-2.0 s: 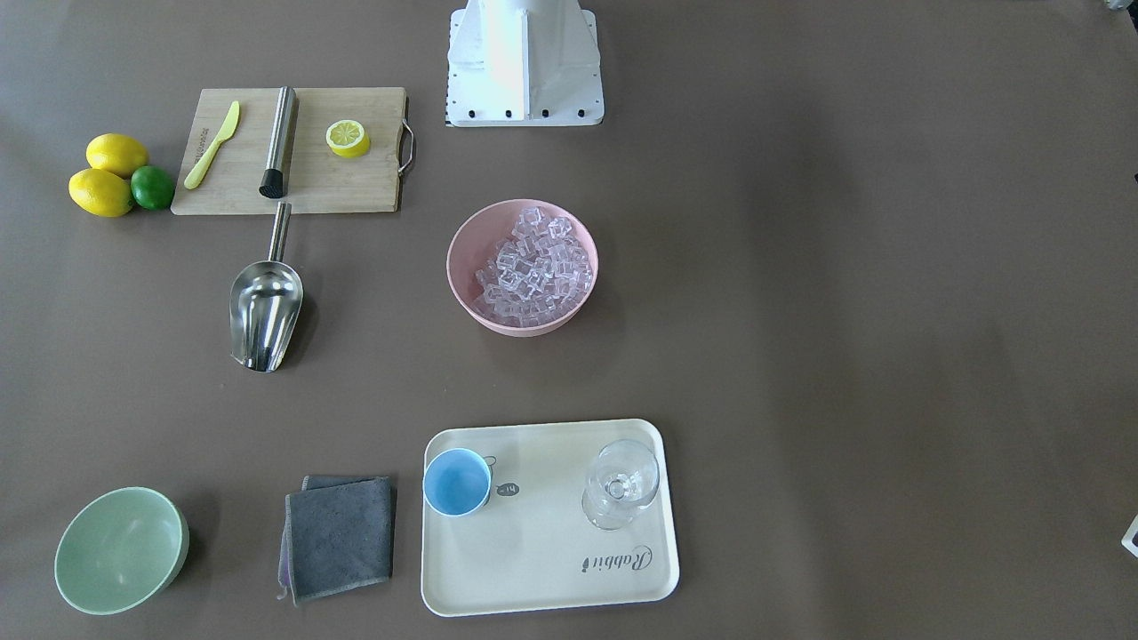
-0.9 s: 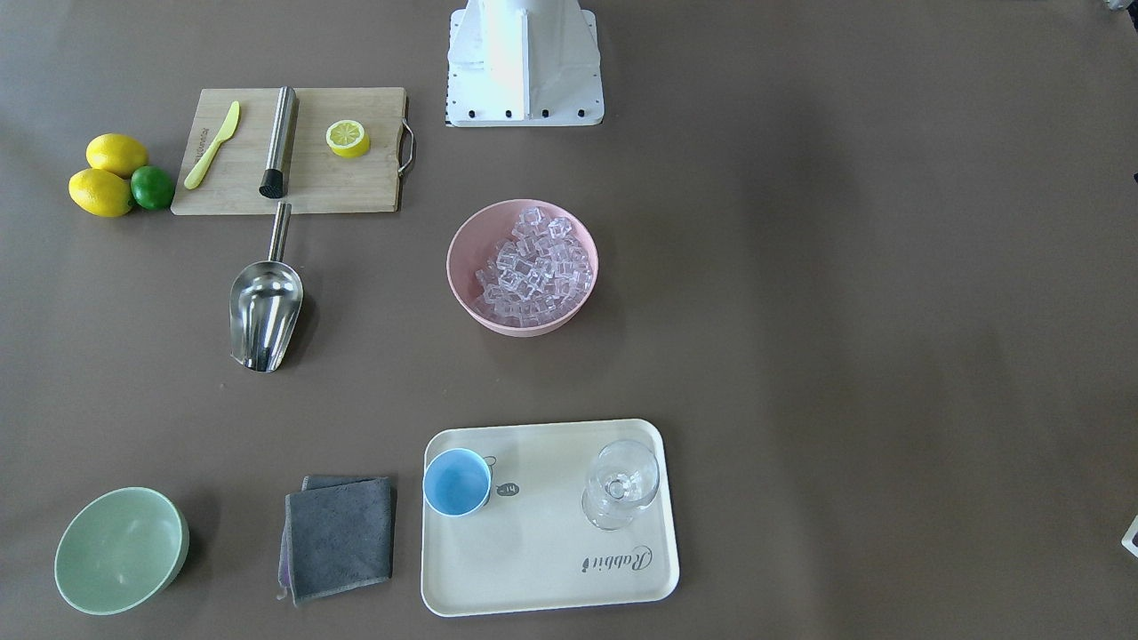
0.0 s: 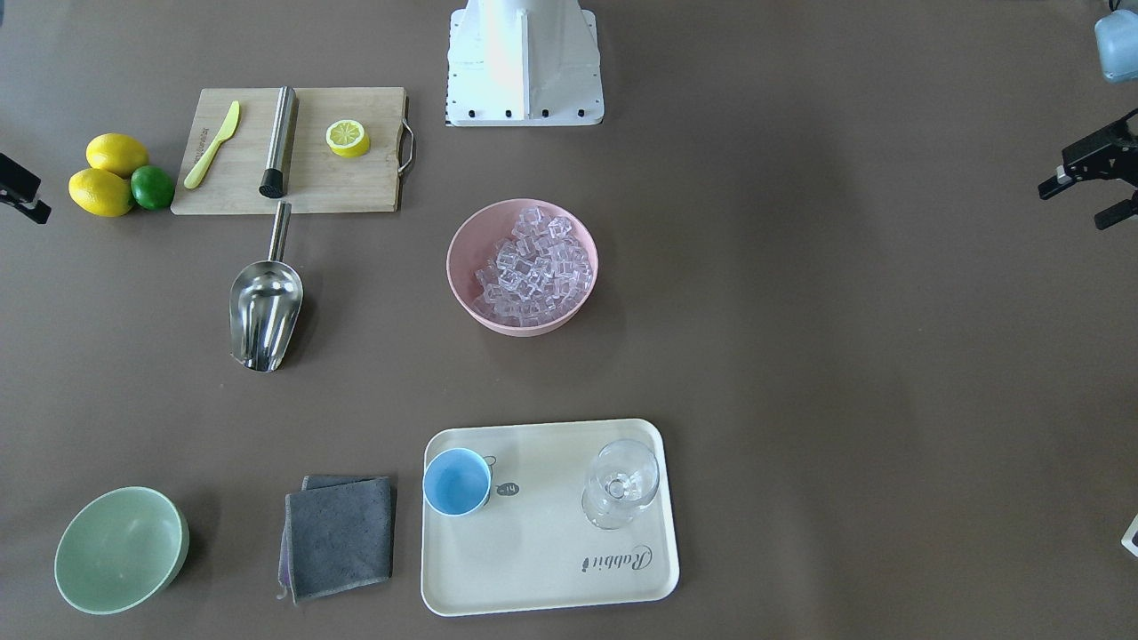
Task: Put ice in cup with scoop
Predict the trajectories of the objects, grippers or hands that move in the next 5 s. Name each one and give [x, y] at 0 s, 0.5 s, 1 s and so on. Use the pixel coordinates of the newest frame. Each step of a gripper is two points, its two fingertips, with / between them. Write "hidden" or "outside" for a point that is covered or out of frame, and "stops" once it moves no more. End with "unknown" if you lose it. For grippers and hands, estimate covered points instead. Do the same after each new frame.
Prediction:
metal scoop: [267, 300] [267, 300] [267, 300] [267, 300] [267, 300] [267, 300] [267, 300] [267, 300] [248, 297] [233, 291] [247, 267]
robot's left gripper: [1102, 218]/[1050, 194] [984, 246]/[938, 206] [918, 276]/[873, 231] [865, 284]/[827, 234] [773, 290]/[744, 238] [729, 293]/[704, 239] [688, 291]/[664, 240] [663, 298]/[639, 249] [657, 297]/[634, 247] [646, 286]/[627, 235] [646, 287]/[628, 236]
robot's right gripper: [16, 223]/outside [216, 202]/[148, 200] [281, 221]/[226, 221] [297, 227]/[245, 226] [301, 233]/[250, 233] [303, 230]/[257, 230] [299, 231]/[263, 231] [293, 230]/[274, 230] [289, 222]/[276, 222] [245, 222]/[230, 225] [188, 237]/[172, 243]

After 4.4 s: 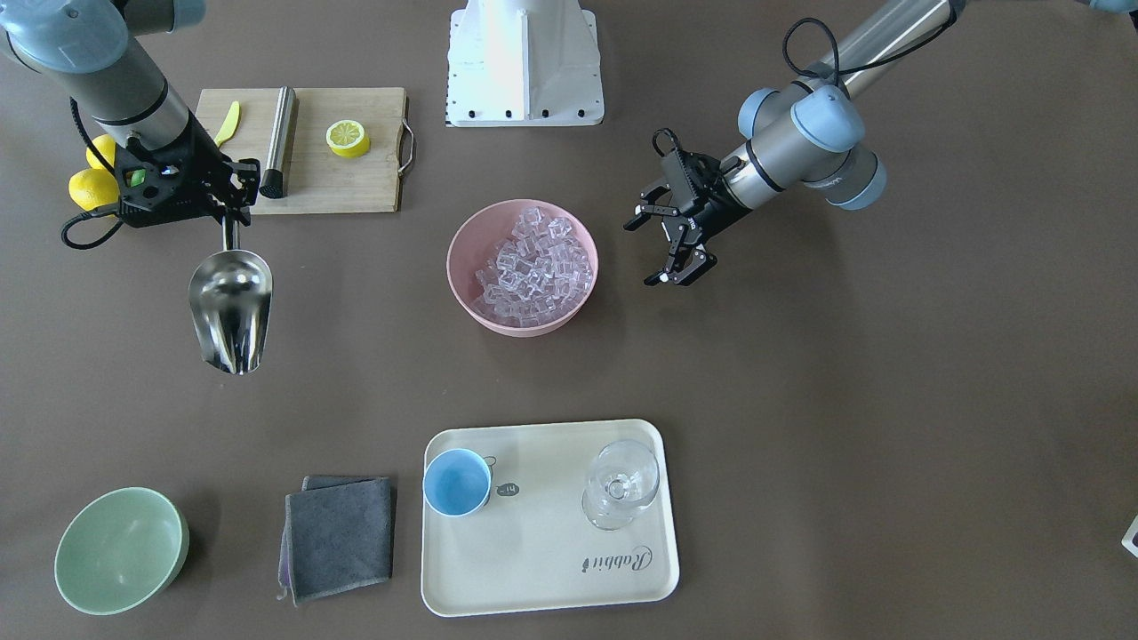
metal scoop: [231, 293] [246, 270] [260, 247] [277, 222] [364, 164] [392, 165] [417, 169] [443, 172] [448, 181] [453, 190] [461, 200]
robot's left gripper: [647, 286]/[627, 236] [646, 287]/[628, 236] [644, 305]/[629, 255] [636, 327]/[624, 276] [625, 321]/[615, 270] [609, 299]/[603, 250] [610, 293]/[605, 244] [616, 301]/[605, 252] [615, 307]/[599, 256] stops
robot's right gripper: [252, 220]/[236, 223] [193, 239]/[177, 245] [170, 217]/[155, 226] [194, 174]/[181, 186] [276, 110]/[266, 122] [335, 98]/[323, 109] [355, 106]/[342, 115] [369, 96]/[358, 107] [376, 105]/[366, 115] [388, 117]/[378, 127] [380, 127]/[370, 138]

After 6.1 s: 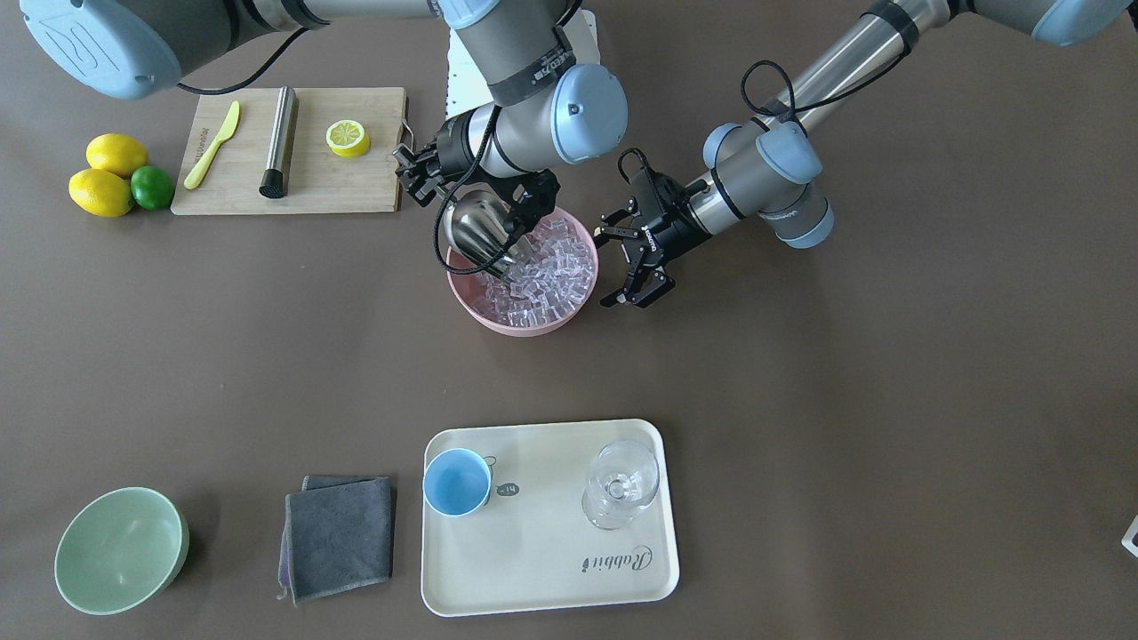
metal scoop: [484, 224] [498, 239] [507, 248] [508, 245] [508, 243] [507, 227] [507, 222] [509, 219] [517, 210] [527, 191] [532, 178]
pink bowl of ice: [521, 267] [529, 270] [533, 270] [532, 265] [530, 259] [530, 253] [518, 248] [512, 242] [523, 237] [533, 241] [541, 244]
robot's left gripper: [602, 308]/[584, 258] [608, 306]/[591, 255] [614, 308]/[597, 257] [622, 308]/[607, 256] [623, 307]/[610, 256] [626, 310]/[612, 259] [625, 310]/[612, 258] [635, 314]/[622, 261] [640, 316]/[628, 263] [648, 319]/[635, 264] [671, 319]/[655, 263]
robot's right gripper: [409, 162]/[401, 173] [424, 187]/[417, 198] [428, 204]/[421, 215] [418, 204]/[413, 216] [418, 214]/[413, 226] [417, 213]/[414, 225] [420, 222]/[418, 234] [425, 229]/[423, 240] [437, 213]/[435, 225] [448, 195]/[447, 207] [453, 180]/[451, 193]

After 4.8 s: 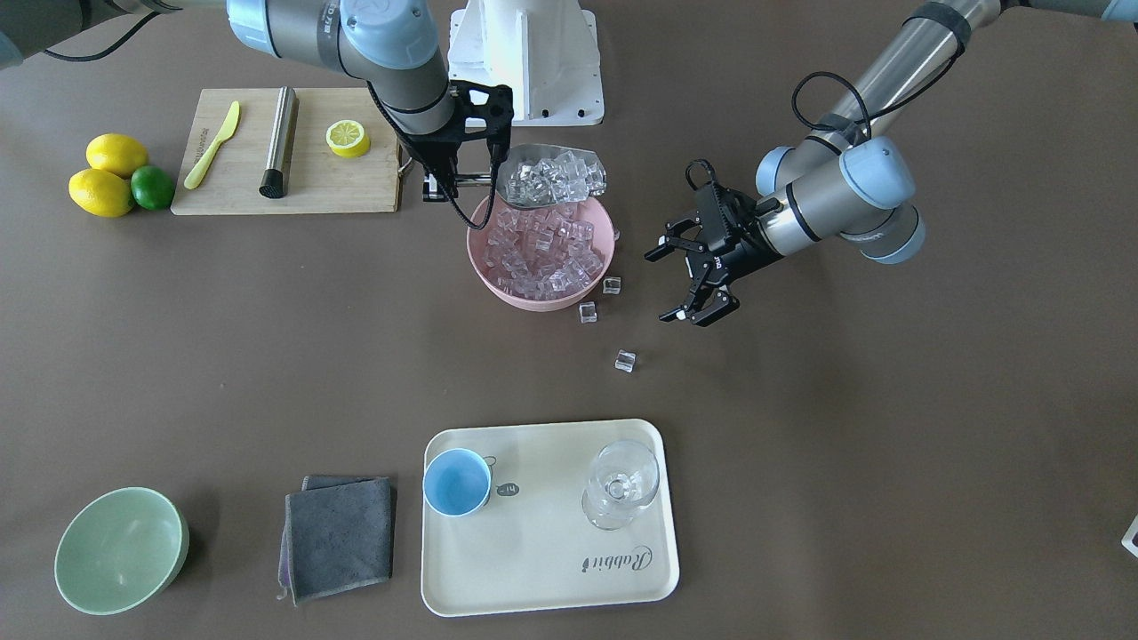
metal scoop: [533, 178] [529, 178] [517, 188] [492, 213] [464, 243] [433, 278] [401, 313] [406, 349] [420, 384] stops
robot's left gripper: [661, 321]/[647, 265] [699, 310]/[680, 254] [747, 279]/[721, 224] [836, 271]/[795, 222] [964, 250]/[910, 216] [1050, 229]/[994, 208] [1120, 207]/[1066, 198] outside/[1098, 198] stops
robot's right gripper: [452, 184]/[451, 196] [448, 178]/[446, 191] [436, 178]/[431, 193] [409, 195]/[399, 208] [356, 231]/[341, 240] [346, 221]/[330, 228] [373, 231]/[356, 237] [395, 268]/[379, 274] [409, 287]/[392, 292] [410, 287]/[393, 292] [397, 273]/[380, 278]

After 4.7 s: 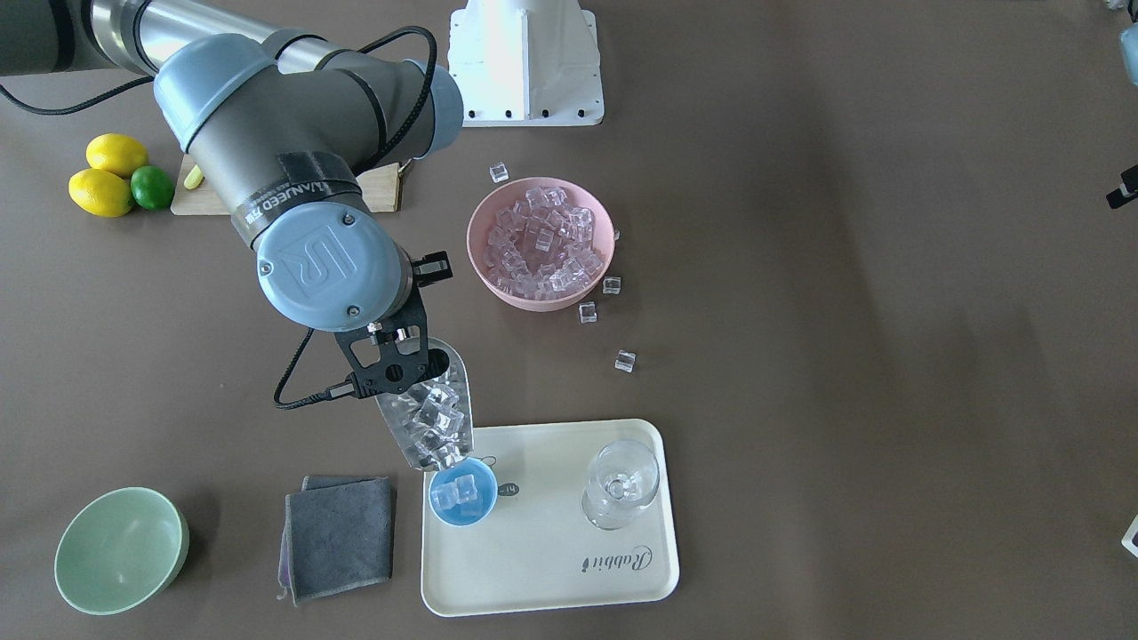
metal scoop: [421, 391] [427, 385] [432, 379] [436, 370] [437, 353] [435, 348] [432, 344] [398, 338] [275, 323] [203, 315] [211, 317]
robot's right gripper: [406, 283]/[388, 287] [394, 268]/[377, 274] [403, 268]/[386, 273] [418, 258]/[401, 262] [413, 235]/[395, 240] [408, 230]/[390, 235] [404, 226]/[386, 231] [344, 201]/[326, 208] [239, 213]/[221, 219] [187, 223]/[168, 226] [201, 241]/[184, 242]

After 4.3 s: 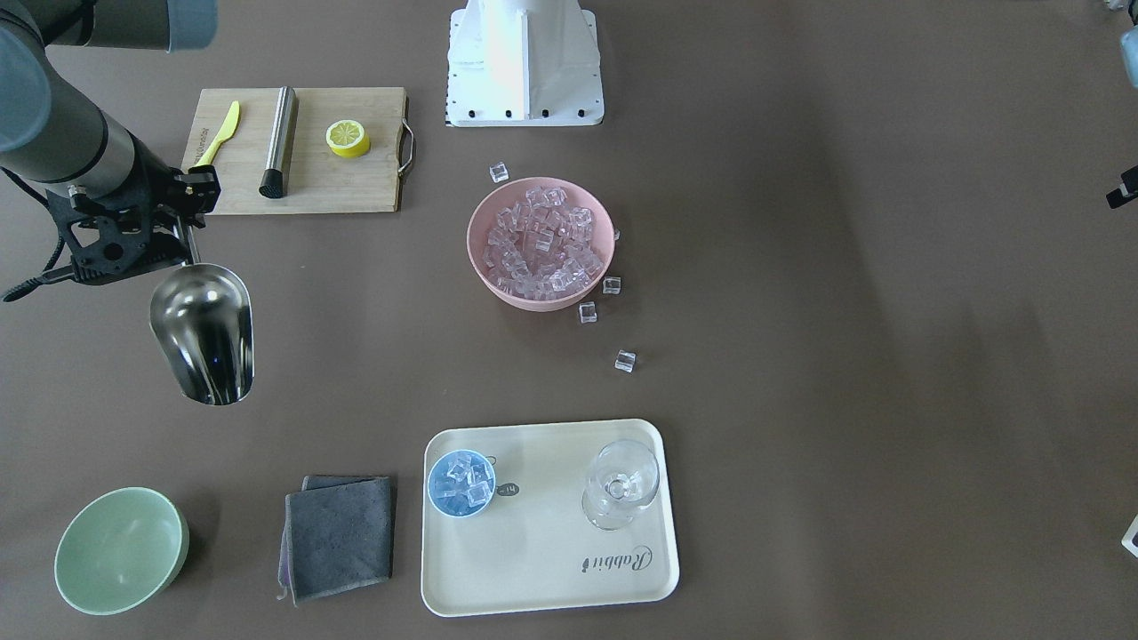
metal scoop: [199, 315] [208, 316] [217, 318] [230, 318] [247, 318] [257, 319] stops
robot's left gripper: outside/[1104, 198] outside/[1103, 198] outside/[1101, 198] outside/[1099, 197] outside/[1098, 197] outside/[1098, 199] outside/[1094, 200] outside/[1091, 201] [1122, 204]/[1070, 203] stops
robot's right gripper: [195, 221]/[176, 225] [189, 235]/[172, 237] [235, 239]/[220, 239] [280, 231]/[265, 232] [277, 240]/[263, 241] [276, 246]/[262, 247] [279, 248]/[265, 249] [280, 248]/[267, 249] [292, 246]/[262, 249] [307, 240]/[246, 246] [277, 243]/[213, 250]

